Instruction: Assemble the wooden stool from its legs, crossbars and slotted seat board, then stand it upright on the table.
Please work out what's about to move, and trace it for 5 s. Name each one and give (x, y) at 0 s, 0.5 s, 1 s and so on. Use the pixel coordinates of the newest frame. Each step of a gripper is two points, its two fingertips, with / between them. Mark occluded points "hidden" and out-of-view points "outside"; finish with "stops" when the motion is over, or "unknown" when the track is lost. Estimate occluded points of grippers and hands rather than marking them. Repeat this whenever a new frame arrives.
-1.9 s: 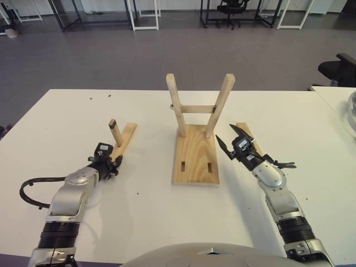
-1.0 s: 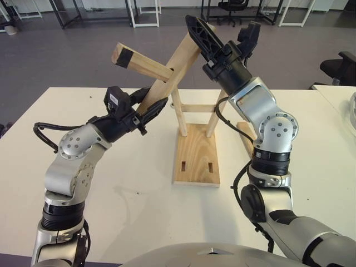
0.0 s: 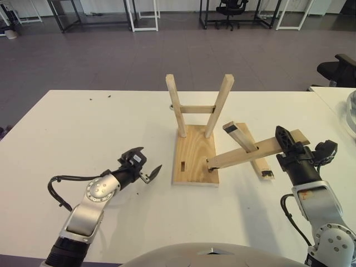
slotted wooden seat with two legs: (197, 139) (199, 138) (208, 131) (211, 128) stops
wooden leg with crossbar: (254, 147) (254, 149) (252, 133) (242, 132) (244, 129) stops
slotted wooden leg: (255, 150) (255, 150) (255, 150) (255, 150) (255, 150) (254, 148) (253, 144) (247, 21) (224, 31) (210, 29) (157, 116)
left gripper: (144, 147)/(162, 165) (149, 146)/(168, 161) (154, 141)/(174, 157) (155, 141)/(176, 156) (150, 133)/(171, 147) (134, 108)/(160, 116) (137, 94)/(164, 102) (179, 0)/(202, 0) (197, 0)/(207, 0) (181, 0)/(191, 0) (141, 95)/(150, 93)
right gripper: (278, 126)/(285, 131) (275, 127)/(284, 131) (266, 106)/(279, 108) (247, 106)/(261, 106) (289, 29)/(313, 28) (265, 126)/(284, 123) (250, 155)/(266, 153) (249, 47)/(270, 28) (228, 59)/(248, 40) (224, 62)/(243, 38) (239, 118)/(258, 111)

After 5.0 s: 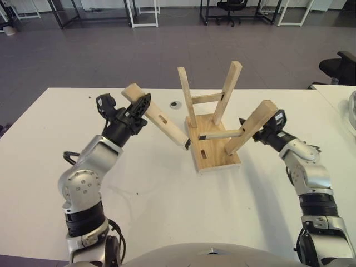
slotted wooden seat with two legs: (212, 125) (201, 129) (203, 130) (205, 132) (208, 131) (209, 130) (198, 125) (198, 126) stops
wooden leg with crossbar: (245, 129) (219, 138) (220, 139) (220, 141) (222, 139) (225, 139) (223, 130) (223, 131) (227, 130) stops
slotted wooden leg: (157, 116) (154, 132) (157, 130) (172, 128) (174, 126) (175, 126) (172, 127) (172, 128) (176, 129) stops
left gripper: (141, 95)/(150, 93) (135, 113)/(142, 111) (140, 111)/(149, 109) (161, 109)/(175, 108) (167, 118)/(182, 121) (176, 140)/(191, 141) (154, 137)/(166, 145) (170, 90)/(184, 97) (172, 33)/(186, 37) (179, 42)/(194, 48) (144, 26)/(166, 31)
right gripper: (239, 118)/(258, 111) (215, 132)/(233, 122) (216, 132)/(233, 123) (219, 130)/(233, 122) (217, 131)/(231, 122) (237, 139)/(251, 132) (215, 117)/(228, 115) (218, 93)/(232, 90) (246, 35)/(258, 32) (240, 45)/(253, 43) (233, 75)/(248, 69)

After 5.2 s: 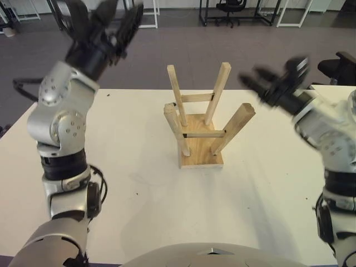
slotted wooden seat with two legs: (200, 124) (202, 125) (199, 127) (200, 132) (200, 137) (204, 132) (203, 139) (202, 140) (203, 131) (204, 121) (192, 127)
wooden leg with crossbar: (226, 129) (192, 135) (174, 138) (165, 136) (159, 135) (166, 115) (166, 115) (166, 115) (163, 131) (160, 150) (147, 161)
slotted wooden leg: (177, 129) (162, 116) (153, 111) (157, 108) (163, 106) (168, 123) (169, 132) (169, 132) (163, 128) (157, 122) (149, 129)
left gripper: (116, 0)/(142, 3) (129, 111)/(144, 122) (140, 151)/(151, 162) (136, 145)/(149, 152) (138, 151)/(152, 157) (141, 138)/(155, 144) (138, 147)/(145, 161) (155, 149)/(161, 163) (150, 140)/(156, 146) (139, 128)/(145, 126) (126, 126)/(132, 129)
right gripper: (239, 76)/(254, 68) (249, 32)/(270, 23) (231, 84)/(246, 73) (225, 139)/(236, 130) (227, 155)/(237, 146) (241, 139)/(252, 131) (240, 158)/(245, 143) (227, 164)/(233, 149) (242, 144)/(247, 136) (265, 119)/(268, 120) (274, 113)/(278, 116)

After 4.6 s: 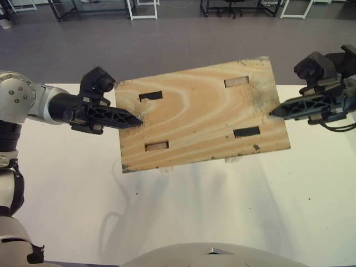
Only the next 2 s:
slotted wooden seat with two legs: (205, 118) (189, 129) (173, 139) (171, 141) (170, 141)
wooden leg with crossbar: (160, 154) (144, 163) (129, 172) (127, 173) (126, 173)
slotted wooden leg: (155, 121) (147, 131) (139, 140) stops
left gripper: (137, 126)/(143, 122) (123, 126)/(130, 131) (109, 126)/(117, 140) (73, 112)/(98, 118) (61, 106)/(90, 107)
right gripper: (269, 114)/(272, 117) (275, 113)/(280, 116) (281, 113)/(288, 116) (286, 107)/(307, 109) (291, 109)/(317, 111)

